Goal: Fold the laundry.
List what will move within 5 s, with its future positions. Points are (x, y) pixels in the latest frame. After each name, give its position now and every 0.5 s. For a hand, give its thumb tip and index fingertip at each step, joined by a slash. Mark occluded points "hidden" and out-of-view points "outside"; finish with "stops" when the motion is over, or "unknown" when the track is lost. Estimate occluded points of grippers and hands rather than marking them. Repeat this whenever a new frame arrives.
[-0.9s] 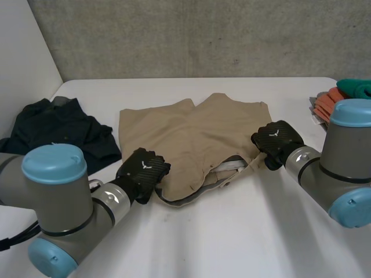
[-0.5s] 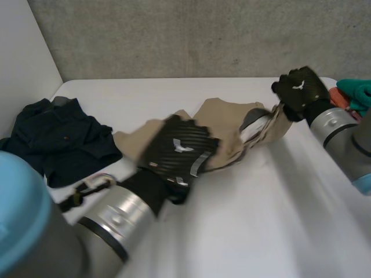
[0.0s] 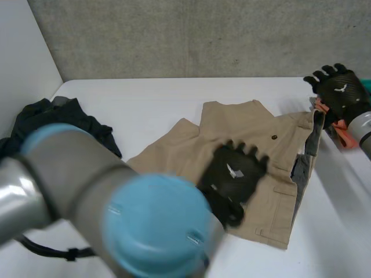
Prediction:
khaki shorts: (231, 170) (228, 171) (229, 166) (230, 161) (232, 149) (212, 92) (216, 101) (223, 134) (222, 141) (226, 136) (225, 129)
left robot hand: (239, 215)/(265, 158) (134, 185)/(164, 142) (131, 186)/(158, 146) (129, 188)/(153, 151) (135, 186)/(153, 153) (88, 53)/(103, 36) (120, 36)/(120, 14) (135, 114)/(140, 90) (153, 178)/(165, 153) (164, 164)/(177, 141) (159, 135)/(166, 121)
right robot hand: (324, 126)/(305, 79) (296, 195)/(273, 134) (286, 196)/(268, 150) (277, 197)/(263, 166) (268, 159)/(256, 135) (330, 47)/(336, 29) (309, 48)/(314, 28) (292, 133)/(276, 94) (296, 190)/(277, 163) (290, 184)/(273, 160) (288, 165)/(275, 146)

